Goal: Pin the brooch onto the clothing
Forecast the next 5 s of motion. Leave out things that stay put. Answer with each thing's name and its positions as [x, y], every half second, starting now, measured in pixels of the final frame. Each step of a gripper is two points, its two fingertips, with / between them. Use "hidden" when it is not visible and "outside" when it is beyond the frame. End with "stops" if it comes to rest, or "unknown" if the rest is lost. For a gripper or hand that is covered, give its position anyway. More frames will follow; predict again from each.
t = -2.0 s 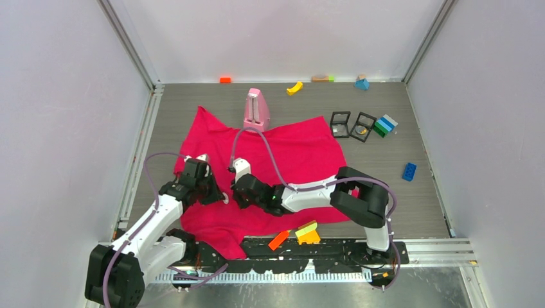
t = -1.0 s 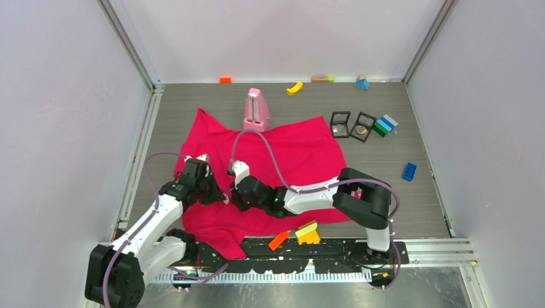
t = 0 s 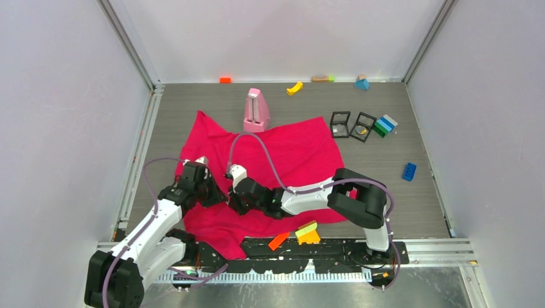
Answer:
white round brooch: [227, 198] [228, 196] [231, 194] [232, 193] [232, 193] [232, 192] [232, 193] [232, 194] [232, 194] [232, 192] [235, 188]
robot's left gripper: [226, 198]/[226, 198] [227, 196]/[227, 196] [229, 194]/[229, 194] [230, 192]/[230, 192] [230, 191]/[230, 191] [230, 192]/[230, 191] [230, 192]/[230, 192] [231, 193]/[231, 193] [230, 193]/[230, 193] [230, 192]/[230, 192] [233, 188]/[233, 188]
robot's right gripper: [230, 205]/[230, 205] [230, 209]/[237, 204] [238, 204]/[251, 195] [238, 205]/[249, 197] [242, 200]/[242, 200] [240, 204]/[240, 204] [239, 206]/[239, 206] [237, 208]/[237, 208] [234, 209]/[234, 209] [235, 209]/[239, 205] [256, 184]/[266, 177]

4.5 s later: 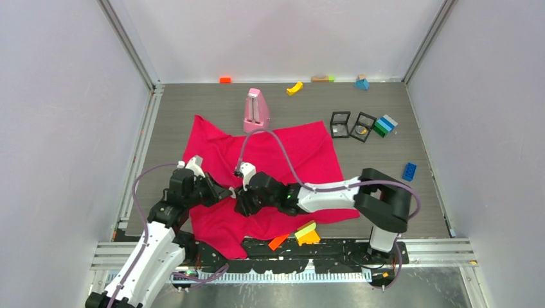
white round brooch: [232, 192] [236, 188] [239, 187] [240, 188] [240, 188] [239, 189] [238, 189] [238, 186] [241, 181] [248, 181] [250, 183]
red shirt: [264, 185] [269, 184] [273, 185] [273, 185] [273, 185] [273, 185] [273, 185] [276, 186] [282, 189] [286, 192] [286, 193]
robot's left gripper: [230, 191]/[230, 191] [234, 188]/[234, 188] [237, 186]/[237, 186] [238, 187]/[238, 187] [238, 187]/[238, 187] [237, 188]/[237, 188] [236, 187]/[236, 187] [236, 187]/[236, 187] [238, 180]/[238, 180] [245, 179]/[245, 179] [246, 182]/[246, 182]
robot's right gripper: [236, 209]/[241, 204] [256, 185]/[267, 177] [251, 187]/[256, 182] [244, 190]/[247, 188] [245, 191]/[245, 190] [243, 192]/[243, 192] [241, 194]/[241, 194] [240, 195]/[240, 195] [255, 188]/[264, 177] [261, 190]/[265, 176] [254, 193]/[255, 182]

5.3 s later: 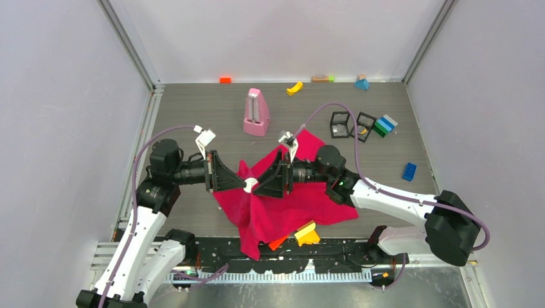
white round brooch: [250, 185] [249, 184] [249, 183] [247, 179] [247, 176] [246, 173] [246, 172] [246, 171] [245, 171] [244, 170] [224, 170]
robot's left gripper: [246, 183]/[246, 183] [246, 182]/[246, 182] [245, 180]/[245, 180] [245, 176]/[245, 176] [244, 174]/[244, 174] [243, 173]/[243, 173] [243, 173]/[243, 173] [243, 172]/[243, 172] [243, 171]/[243, 172] [241, 177]/[241, 177] [219, 179]/[237, 181]
robot's right gripper: [253, 191]/[254, 182] [251, 188]/[251, 184] [249, 186]/[249, 184] [248, 181]/[249, 180] [248, 178]/[249, 177] [248, 175]/[249, 175] [248, 175]/[249, 175] [248, 174]/[248, 174] [247, 172]/[248, 172] [248, 171]/[250, 171] [280, 159]/[295, 159]

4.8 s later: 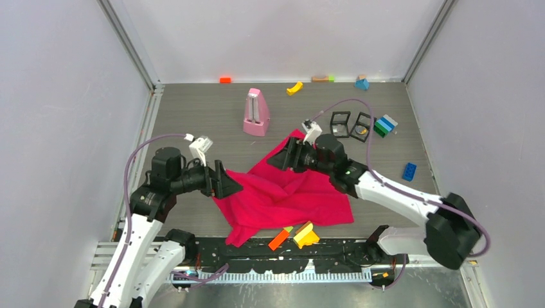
white round brooch: hidden [224, 171] [224, 173] [223, 168] [220, 155] [218, 136] [219, 126] [220, 115] stops
red shirt: [284, 191] [284, 191] [284, 191] [283, 187] [279, 179] [273, 168] [272, 161] [270, 154] stops
robot's left gripper: [228, 180]/[242, 185] [203, 197]/[224, 187] [199, 202]/[219, 189] [205, 193]/[221, 182] [213, 170]/[213, 169] [184, 116]/[186, 114] [186, 122]/[205, 110] [187, 132]/[209, 126] stops
robot's right gripper: [269, 160]/[281, 161] [299, 167]/[319, 167] [305, 169]/[325, 171] [297, 170]/[311, 171] [308, 158]/[308, 158] [312, 128]/[320, 131] [333, 132]/[350, 138] [351, 134]/[365, 138] [354, 129]/[368, 132] stops

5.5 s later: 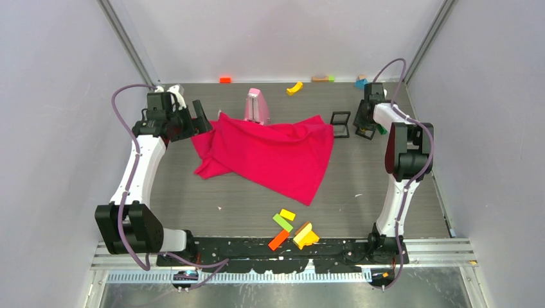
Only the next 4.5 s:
robot's left gripper: [190, 133]/[211, 127] [192, 134]/[213, 127] [195, 134]/[216, 128] [195, 133]/[216, 128] [195, 134]/[217, 128] [198, 134]/[219, 129] [220, 142]/[240, 139] [242, 168]/[255, 161] [256, 170]/[263, 165] [261, 169]/[263, 168]
robot's right gripper: [359, 127]/[366, 129] [361, 122]/[368, 124] [357, 128]/[368, 130] [357, 127]/[370, 129] [359, 128]/[369, 129] [360, 127]/[370, 129] [337, 135]/[348, 135] [280, 164]/[289, 159] [264, 173]/[273, 166] [261, 174]/[269, 166]

